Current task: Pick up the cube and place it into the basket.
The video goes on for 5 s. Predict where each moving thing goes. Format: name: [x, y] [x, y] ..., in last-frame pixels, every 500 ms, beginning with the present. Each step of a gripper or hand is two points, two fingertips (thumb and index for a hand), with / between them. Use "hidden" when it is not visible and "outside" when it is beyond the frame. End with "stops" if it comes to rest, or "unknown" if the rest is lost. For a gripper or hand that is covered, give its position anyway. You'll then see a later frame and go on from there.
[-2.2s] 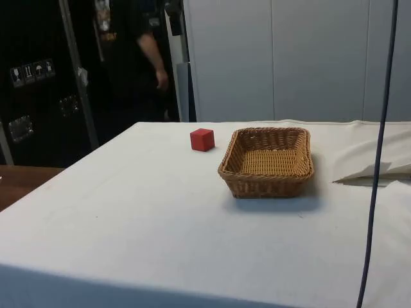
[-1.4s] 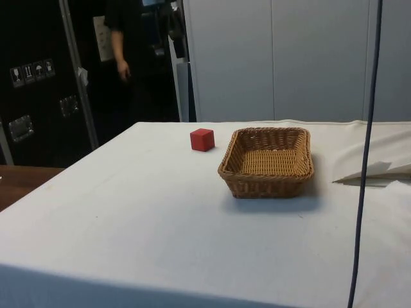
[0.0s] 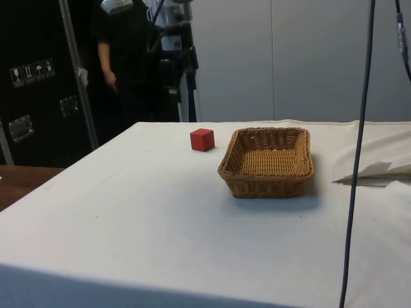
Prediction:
red cube: [202, 140] [202, 140] [202, 140] [202, 140] [202, 140] [202, 140] [202, 140] [202, 140] [202, 140] [204, 130] [211, 125]
robot gripper: [175, 101]/[192, 89] [181, 109]/[198, 96] [186, 116]/[203, 103] [190, 122]/[206, 109] [194, 128]/[209, 115] [196, 133]/[211, 120] [196, 138]/[212, 125] [198, 141]/[210, 129] [199, 142]/[208, 132] [202, 133]/[211, 123] [208, 128]/[217, 118]
human hand: [117, 86]/[117, 92] [117, 86]/[116, 93] [117, 87]/[116, 94] [117, 87]/[116, 94] [117, 87]/[116, 94] [118, 87]/[116, 94] [118, 87]/[116, 94] [118, 87]/[116, 94] [118, 87]/[116, 94] [118, 87]/[116, 94] [132, 84]/[130, 90]

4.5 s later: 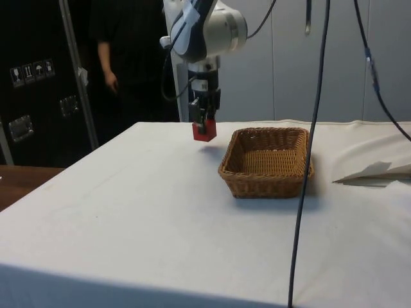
red cube: [204, 130] [211, 125] [213, 119] [212, 112] [216, 108] [222, 107] [234, 111] [245, 120] [255, 133] [262, 145] [267, 153]
robot gripper: [202, 133]/[211, 123] [208, 128]/[217, 118] [210, 122]/[219, 111] [210, 115]/[218, 105] [214, 110]/[222, 100] [221, 108]/[228, 99] [233, 113]/[239, 103] [245, 122]/[249, 111] [256, 136]/[258, 124] [265, 149]/[266, 137] [269, 157]/[270, 145]
human hand: [118, 87]/[116, 94] [132, 84]/[130, 90] [150, 81]/[148, 87] [170, 77]/[169, 83] [174, 76]/[173, 82] [172, 76]/[170, 81] [172, 77]/[171, 83] [170, 78]/[168, 84] [169, 77]/[166, 84] [168, 75]/[165, 83] [159, 70]/[157, 77]

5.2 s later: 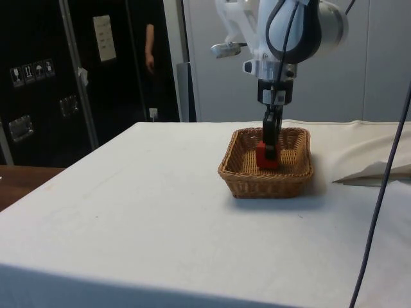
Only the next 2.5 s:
robot gripper: [270, 159]/[272, 146] [270, 159]/[273, 143] [269, 157]/[273, 140] [260, 150]/[266, 135] [246, 138]/[254, 126] [231, 126]/[241, 117]
human hand: [153, 67]/[153, 74] [146, 69]/[146, 76] [138, 73]/[139, 79] [133, 76]/[134, 82] [130, 78]/[130, 85] [126, 80]/[127, 87]

